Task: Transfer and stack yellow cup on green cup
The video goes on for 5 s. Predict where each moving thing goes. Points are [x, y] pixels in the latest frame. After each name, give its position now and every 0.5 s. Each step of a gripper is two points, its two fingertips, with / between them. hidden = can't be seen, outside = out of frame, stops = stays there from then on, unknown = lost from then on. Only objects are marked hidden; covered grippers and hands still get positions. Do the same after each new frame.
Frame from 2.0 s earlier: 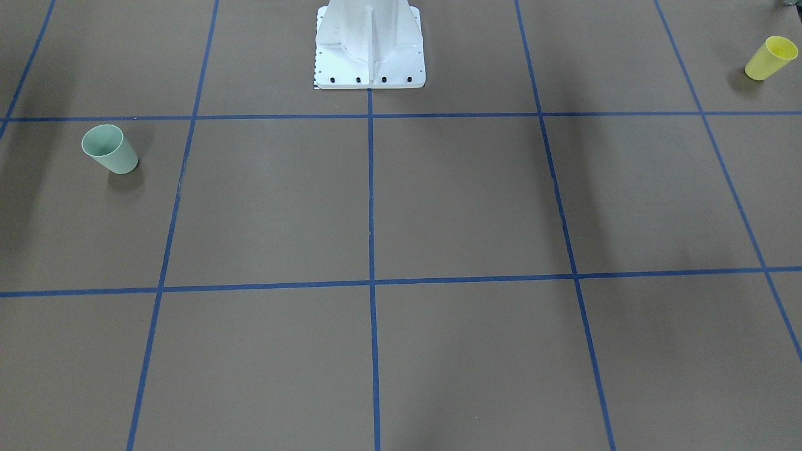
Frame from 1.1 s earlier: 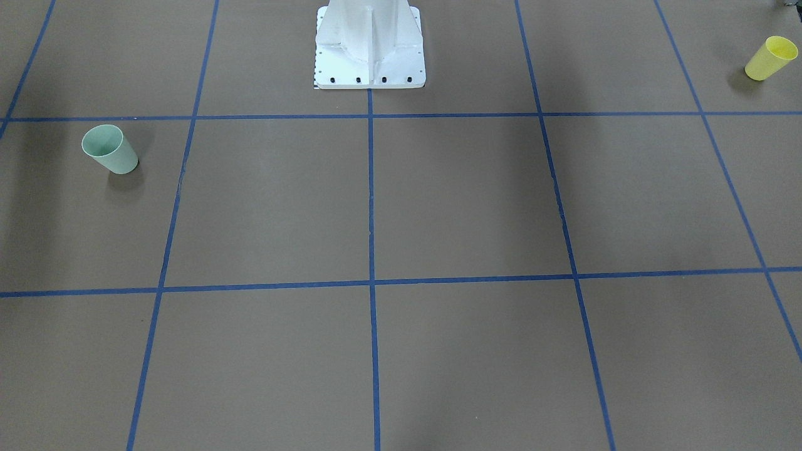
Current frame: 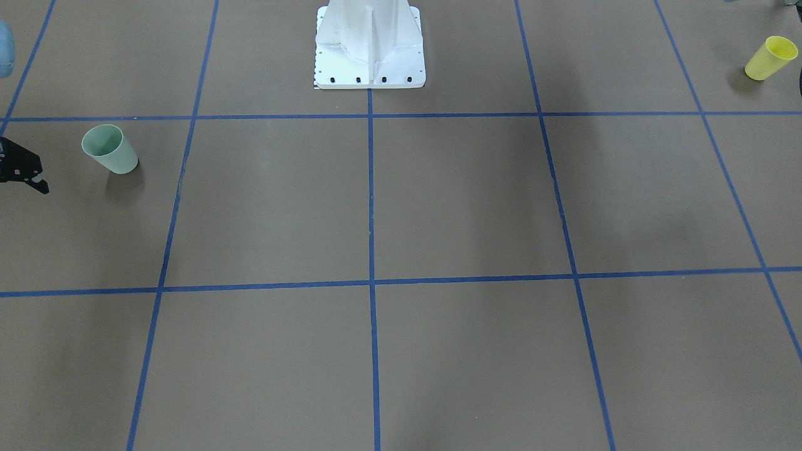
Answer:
robot's left gripper: outside outside [800, 55]/[790, 97] [773, 34]/[780, 72] [759, 32]/[773, 65] [744, 45]/[758, 76] [751, 50]/[766, 80] [764, 46]/[780, 75] [766, 44]/[783, 73] [768, 44]/[786, 73] [775, 45]/[792, 73]
robot's right gripper: [46, 192]/outside [69, 186]/[17, 212] [81, 184]/[30, 211] [87, 184]/[37, 212] [92, 184]/[41, 212] [95, 184]/[44, 212] [96, 183]/[46, 211] [97, 182]/[47, 211] [98, 182]/[49, 211] [102, 181]/[53, 209] [112, 178]/[62, 206]

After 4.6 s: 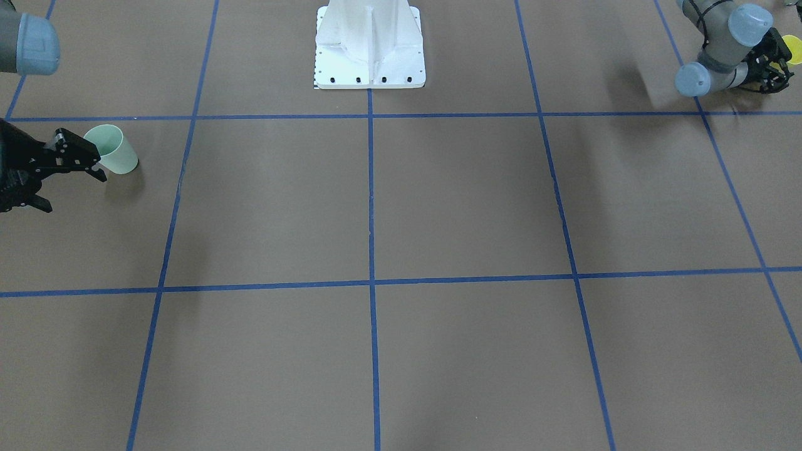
yellow cup: [779, 56] hidden hidden hidden hidden hidden hidden hidden hidden [400, 142] [387, 144]
robot's left gripper: [770, 44]/[787, 73] [775, 45]/[793, 72] [797, 36]/outside outside outside outside outside [779, 274]/[741, 288] [611, 254]/[572, 245] [451, 186]/[422, 161] [390, 165]/[365, 136]
robot's right gripper: [105, 180]/[55, 208] [113, 178]/[63, 206] [114, 178]/[64, 207] [121, 181]/[70, 210] [126, 186]/[74, 215] [126, 190]/[75, 218] [126, 190]/[74, 219] [126, 191]/[74, 219] [128, 189]/[76, 216] [137, 185]/[86, 211] [228, 164]/[181, 187]

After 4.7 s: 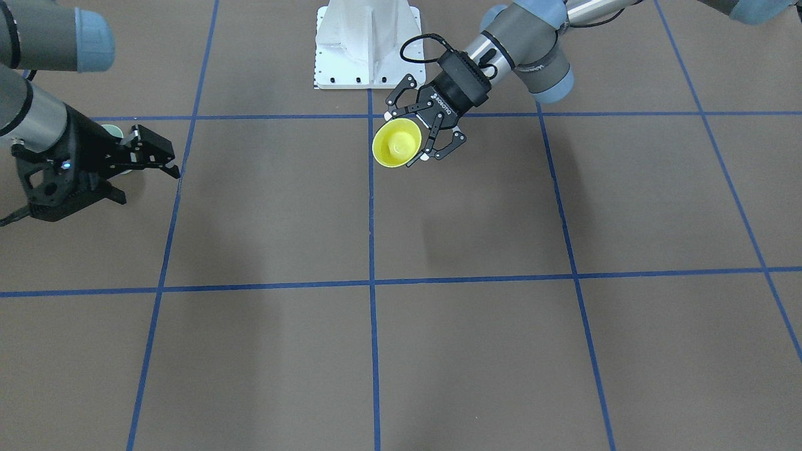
yellow cup: [400, 142] [375, 146] [362, 151] [351, 155] [346, 152] [343, 150] stops
robot's left gripper: [407, 166]/[381, 138] [379, 169]/[355, 140] [364, 178]/[342, 149] [358, 178]/[336, 150] [350, 173]/[329, 144] stops
robot's right gripper: [173, 177]/[123, 201] [270, 162]/[224, 184] [324, 161]/[281, 183] [336, 156]/[294, 177] [346, 160]/[307, 177] [349, 161]/[312, 177] [347, 161]/[314, 176] [343, 163]/[317, 174] [343, 161]/[319, 171] stops

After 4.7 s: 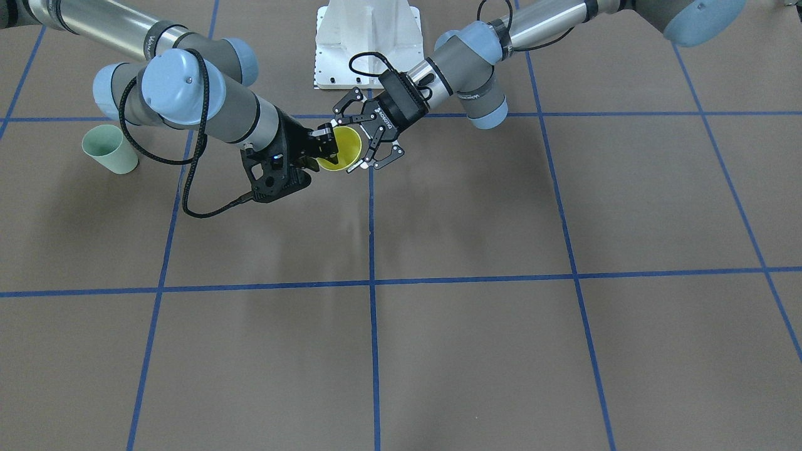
yellow cup: [340, 148] [338, 148] [337, 149] [328, 157] [312, 174] [296, 191] [252, 203] [197, 211] [163, 185] [128, 158] [93, 132]
robot's left gripper: [346, 170]/[325, 141] [346, 171]/[325, 143] [345, 171]/[323, 142] [347, 172]/[320, 135] [348, 172]/[319, 133] [351, 173]/[321, 134] [394, 194]/[362, 159] [480, 222]/[439, 193] [589, 239]/[539, 219] [647, 242]/[594, 225] [655, 244]/[602, 227]
robot's right gripper: [340, 161]/[321, 169] [338, 160]/[321, 168] [334, 160]/[324, 164] [330, 162]/[327, 163] [328, 162]/[325, 163] [294, 193]/[292, 194] [249, 229]/[246, 230] [182, 222]/[179, 223] [107, 189]/[104, 189] [75, 144]/[72, 144] [79, 138]/[76, 138]

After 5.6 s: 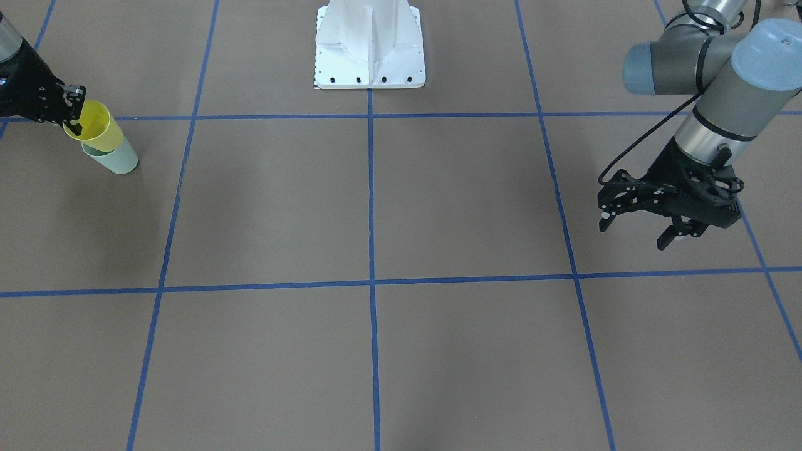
yellow cup: [95, 127] [93, 125] [97, 131] [101, 137] [105, 143] stops
robot's left gripper: [655, 245]/[603, 228] [655, 246]/[602, 229] [654, 246]/[601, 230] [654, 247]/[601, 231] [665, 249]/[611, 233] [781, 252]/[716, 235] outside outside outside outside outside
robot's right gripper: [84, 135]/[82, 135] [82, 133]/[79, 133] [79, 135]/[77, 135] [79, 137]/[75, 137] [92, 135]/[53, 138] [58, 134]/[5, 141] outside outside outside outside outside

